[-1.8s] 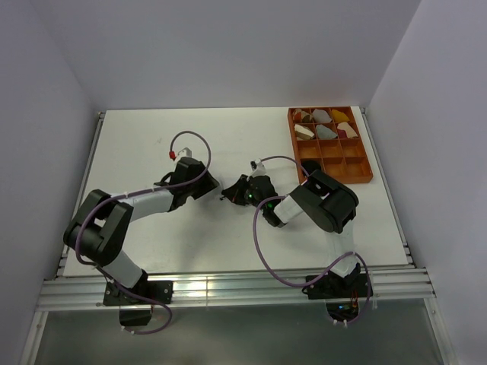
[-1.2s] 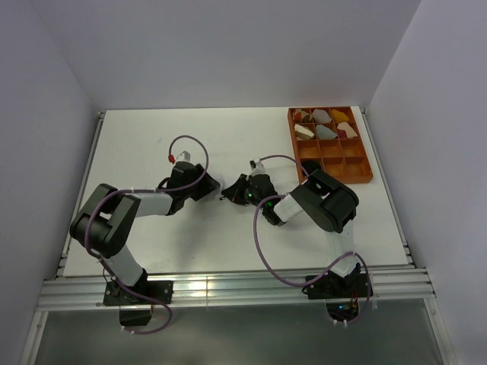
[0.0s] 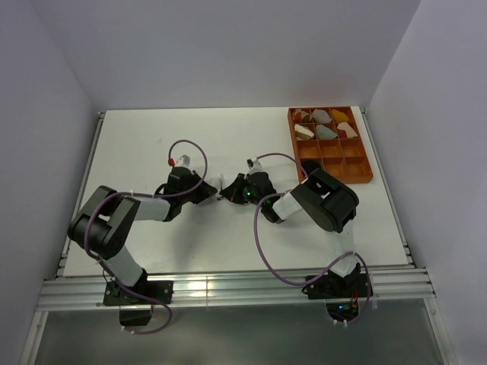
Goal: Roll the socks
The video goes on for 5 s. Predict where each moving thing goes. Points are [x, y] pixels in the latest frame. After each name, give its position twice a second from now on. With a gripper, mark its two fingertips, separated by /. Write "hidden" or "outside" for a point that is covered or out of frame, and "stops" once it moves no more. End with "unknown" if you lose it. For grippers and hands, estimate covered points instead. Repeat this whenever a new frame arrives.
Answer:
robot's left gripper: [215, 190]/[215, 190] [208, 187]/[208, 187] [211, 188]/[211, 188] [211, 190]/[211, 190] [212, 190]/[212, 190] [204, 197]/[216, 194] [197, 195]/[208, 188] [205, 197]/[214, 190] [208, 193]/[214, 188] [210, 189]/[211, 189] [213, 188]/[214, 188]
robot's right gripper: [221, 193]/[221, 193] [232, 188]/[236, 189] [226, 188]/[230, 189] [216, 179]/[222, 181] [213, 182]/[217, 183] [216, 184]/[216, 184] [217, 185]/[217, 185] [217, 185]/[217, 185] [217, 185]/[217, 185] [216, 185]/[219, 185] [219, 180]/[224, 182]

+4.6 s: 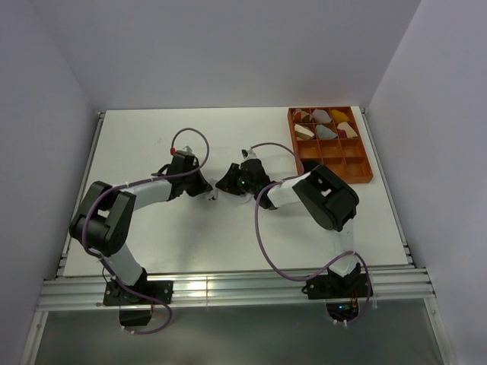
white sock with black marks: [227, 192] [230, 194] [231, 195] [231, 195] [232, 196] [232, 197] [232, 197] [233, 198] stops
robot's left gripper: [210, 188]/[210, 188] [213, 189]/[214, 189] [214, 190]/[214, 190] [214, 190]/[215, 190] [208, 194]/[217, 193] [201, 198]/[212, 191] [213, 198]/[217, 195] [214, 195]/[218, 194] [217, 196]/[221, 195] [217, 196]/[222, 196] [215, 199]/[226, 199]
robot's right gripper: [217, 184]/[221, 185] [218, 179]/[224, 181] [215, 178]/[221, 181] [215, 181]/[216, 182] [216, 184]/[216, 184] [217, 184]/[217, 184] [218, 184]/[218, 184] [219, 183]/[222, 184] [222, 182]/[228, 185] [221, 184]/[224, 186] [228, 189]/[228, 189]

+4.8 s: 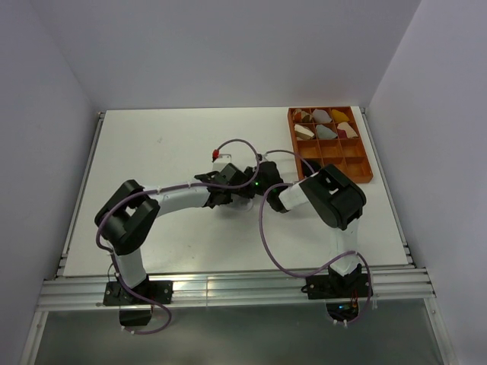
robot's left gripper: [218, 196]/[223, 197] [207, 197]/[223, 193] [214, 198]/[226, 193] [219, 200]/[222, 198] [218, 200]/[222, 199] [220, 200]/[224, 199] [221, 200]/[226, 200] [221, 201]/[226, 202] [213, 205]/[228, 205] [211, 200]/[224, 196] [219, 210]/[226, 208]
robot's right gripper: [227, 188]/[227, 188] [228, 189]/[228, 189] [229, 189]/[229, 189] [229, 189]/[229, 189] [229, 188]/[234, 191] [232, 185]/[237, 189] [228, 180]/[234, 184] [232, 189]/[232, 189] [236, 195]/[236, 195] [234, 196]/[234, 196] [232, 197]/[232, 197]

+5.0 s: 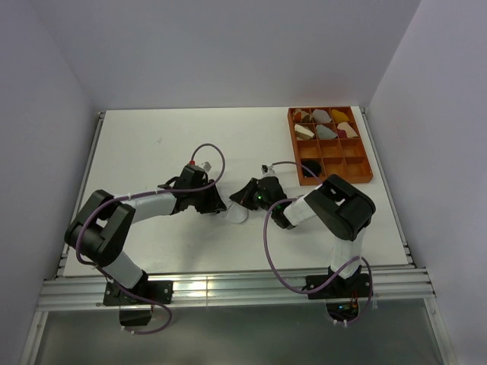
white sock with black marks: [232, 208] [232, 208] [231, 207] [232, 203] [231, 198] stops
robot's left gripper: [220, 210]/[225, 208] [221, 209]/[225, 208] [219, 208]/[224, 207] [218, 207]/[223, 205] [214, 198]/[219, 196] [216, 200]/[221, 199] [216, 198]/[221, 197] [216, 198]/[221, 198] [216, 198]/[221, 198] [215, 198]/[222, 198] [206, 198]/[222, 194]
robot's right gripper: [232, 197]/[232, 197] [237, 193]/[241, 194] [244, 215]/[253, 217] [244, 213]/[244, 213] [248, 200]/[248, 200] [247, 201]/[247, 201] [241, 183]/[246, 185] [227, 178]/[234, 182] [223, 185]/[230, 189] [226, 189]/[226, 189] [228, 190]/[228, 190]

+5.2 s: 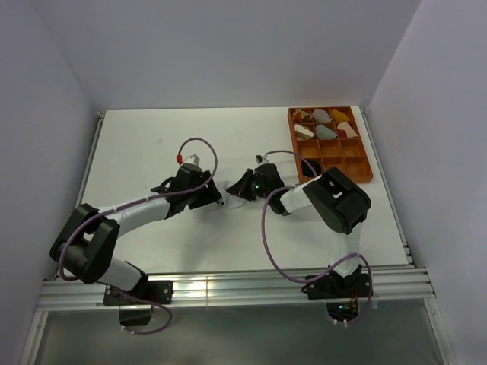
robot's left gripper: [206, 201]/[221, 196] [214, 205]/[225, 200] [222, 202]/[222, 202] [221, 200]/[221, 199] [222, 199]/[222, 199] [219, 200]/[226, 199] [211, 206]/[225, 203] [216, 203]/[228, 197] [221, 205]/[230, 201] [224, 204]/[227, 203] [226, 202]/[230, 201]
robot's right gripper: [229, 190]/[229, 190] [229, 191]/[229, 191] [229, 190]/[231, 191] [231, 183]/[238, 186] [225, 180]/[232, 184] [230, 187]/[230, 187] [233, 189]/[233, 189] [234, 190]/[234, 190] [235, 191]/[235, 191] [235, 190]/[236, 191] [236, 187]/[243, 191]

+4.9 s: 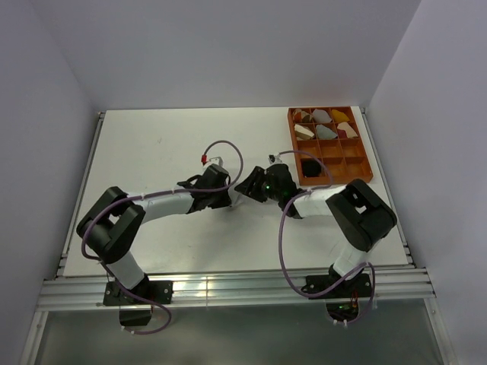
robot's left gripper: [226, 202]/[230, 201] [227, 202]/[231, 202] [223, 204]/[233, 204] [214, 198]/[231, 194] [219, 205]/[233, 199] [223, 208]/[235, 202] [226, 206]/[237, 201] stops
robot's right gripper: [236, 187]/[243, 191] [234, 185]/[241, 189] [238, 191]/[238, 191] [237, 191]/[237, 191] [239, 192]/[239, 192] [240, 194]/[240, 194] [239, 194]/[239, 194] [240, 194]/[240, 194] [242, 194]/[246, 196] [241, 190]/[254, 197] [233, 189]/[249, 198]

